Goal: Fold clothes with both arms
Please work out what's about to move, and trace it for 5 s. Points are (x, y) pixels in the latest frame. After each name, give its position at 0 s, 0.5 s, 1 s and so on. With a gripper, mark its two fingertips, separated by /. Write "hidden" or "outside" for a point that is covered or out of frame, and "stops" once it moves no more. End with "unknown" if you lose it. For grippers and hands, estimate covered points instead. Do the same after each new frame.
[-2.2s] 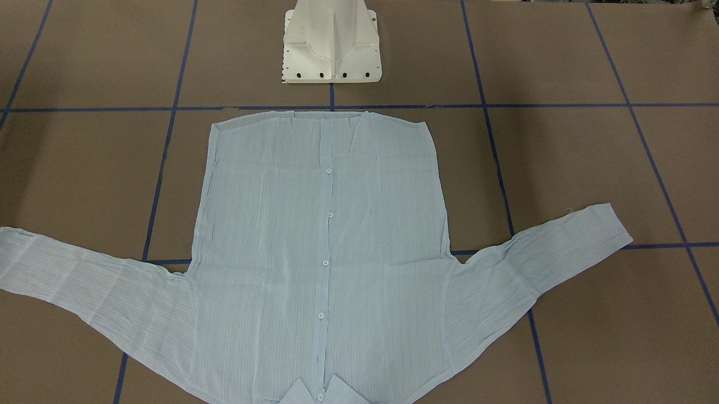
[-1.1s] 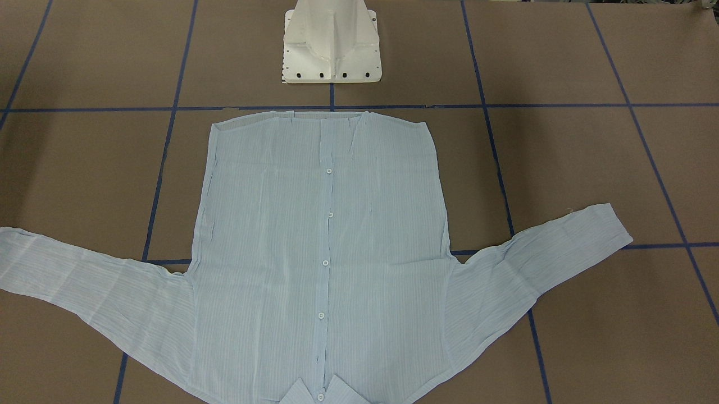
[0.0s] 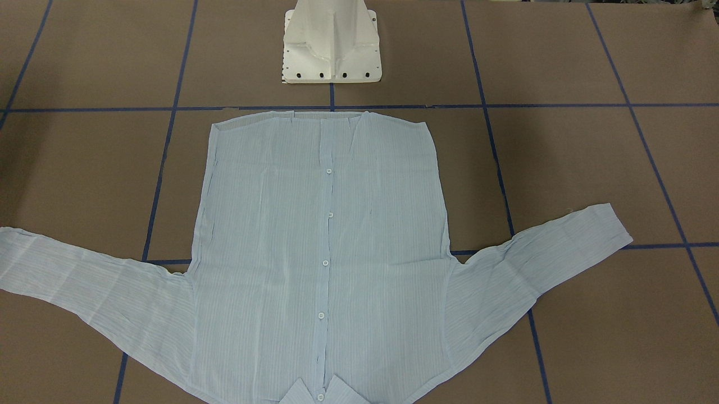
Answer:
robot's right gripper: outside outside (4, 243)/outside (11, 244)/outside (10, 241)/outside (10, 239)/outside (11, 239)/outside (10, 238)/outside (5, 239)/outside (11, 238)/(8, 238) (21, 240)/(19, 240)

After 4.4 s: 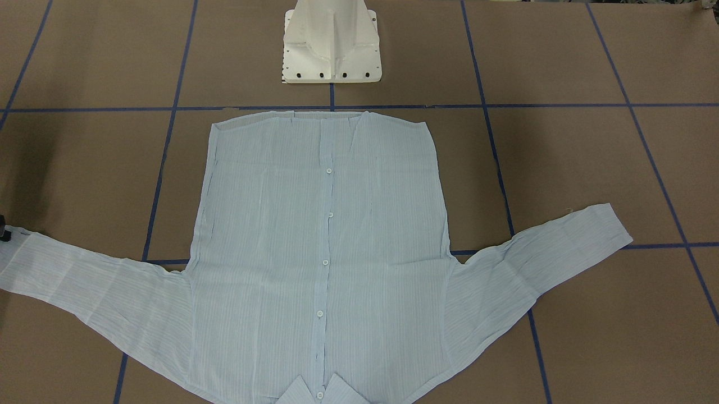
light blue button-up shirt: (318, 269) (325, 269) (333, 269) (340, 268) (343, 268) (347, 267) stops
robot's left gripper: outside outside outside outside outside outside outside outside outside outside (683, 218)/(652, 225)
robot's right gripper: (9, 238)/(4, 238) (17, 239)/(16, 239) (57, 250)/(55, 251) (192, 262)/(190, 263) (298, 276)/(296, 276) (345, 271)/(343, 272) (367, 267)/(365, 267) (411, 254)/(392, 263) (422, 245)/(380, 263) (393, 247)/(347, 258) (313, 247)/(265, 257)

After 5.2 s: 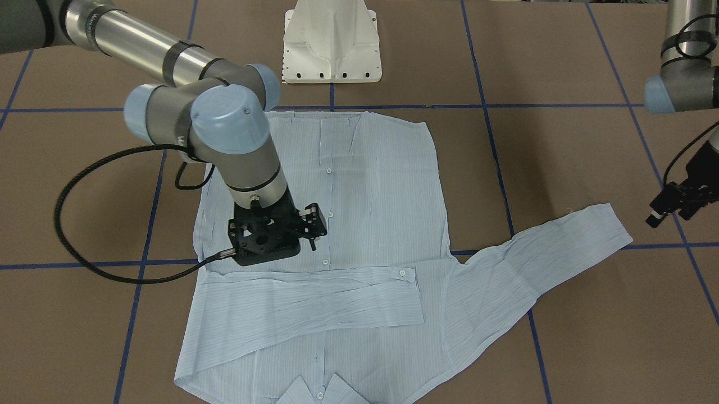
robot's left gripper: (661, 218)/(632, 226) (629, 216)/(601, 225) (623, 209)/(599, 217) (623, 206)/(602, 213) (619, 206)/(601, 212) (617, 206)/(601, 211) (615, 206)/(600, 211) (610, 207)/(601, 210) (605, 208)/(604, 209) (600, 208)/(600, 208) (592, 209)/(591, 209)
robot's right gripper: (277, 245)/(228, 256) (209, 240)/(159, 252) (202, 238)/(152, 250) (203, 237)/(153, 249) (203, 237)/(153, 249) (203, 237)/(154, 249) (203, 237)/(153, 249) (202, 237)/(153, 249) (202, 237)/(152, 249) (200, 236)/(150, 248) (185, 226)/(136, 237)

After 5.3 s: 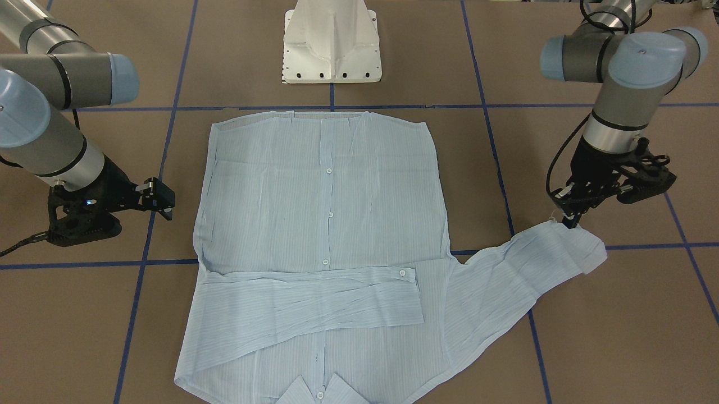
light blue button-up shirt: (345, 267) (338, 266) (331, 265) (325, 264) stops
robot's left gripper: (569, 225)/(569, 225) (504, 245)/(503, 245) (369, 256)/(368, 257) (309, 239)/(308, 240) (281, 237)/(281, 237) (274, 242)/(273, 242) (255, 216)/(234, 218) (295, 230)/(253, 232) (367, 214)/(329, 218) (444, 186)/(405, 185) (465, 166)/(426, 167)
robot's right gripper: (169, 217)/(121, 227) (136, 211)/(88, 221) (115, 210)/(66, 221) (112, 210)/(63, 221) (109, 209)/(60, 220) (109, 210)/(61, 220) (115, 211)/(66, 223) (121, 211)/(71, 223) (162, 198)/(116, 206) (213, 180)/(172, 185) (229, 166)/(191, 168)

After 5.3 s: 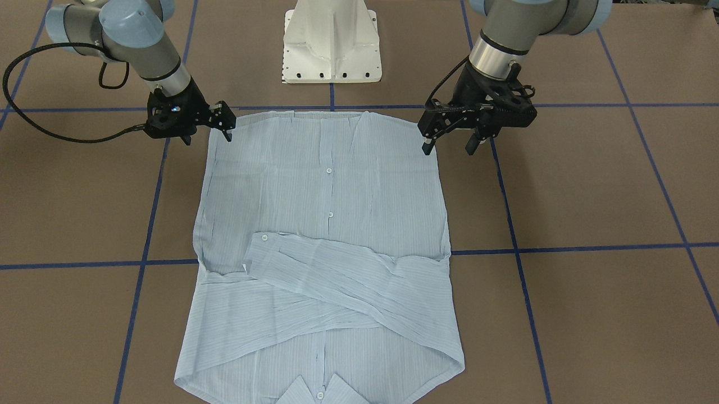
robot's left gripper: (466, 154)/(427, 154) (465, 149)/(425, 148) (463, 149)/(423, 148) (463, 149)/(423, 148) (464, 149)/(424, 149) (465, 150)/(424, 149) (465, 150)/(425, 149) (466, 150)/(426, 150) (467, 151)/(427, 151) (461, 145)/(423, 146) (429, 121)/(396, 126)
robot's right gripper: (229, 141)/(192, 144) (229, 123)/(193, 127) (228, 130)/(194, 133) (224, 130)/(202, 132) (223, 129)/(206, 130) (223, 128)/(206, 129) (222, 128)/(205, 130) (221, 128)/(207, 130) (218, 127)/(218, 127) stops

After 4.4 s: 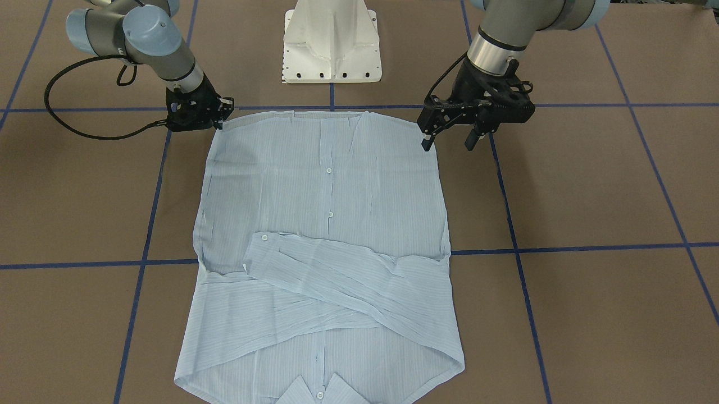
robot's left gripper: (465, 149)/(426, 149) (434, 125)/(400, 129) (433, 124)/(402, 131) (437, 132)/(408, 139) (435, 135)/(412, 142) (434, 135)/(411, 140) (433, 135)/(410, 138) (437, 134)/(414, 137) (436, 132)/(415, 134) (432, 130)/(415, 132) (428, 130)/(417, 131)

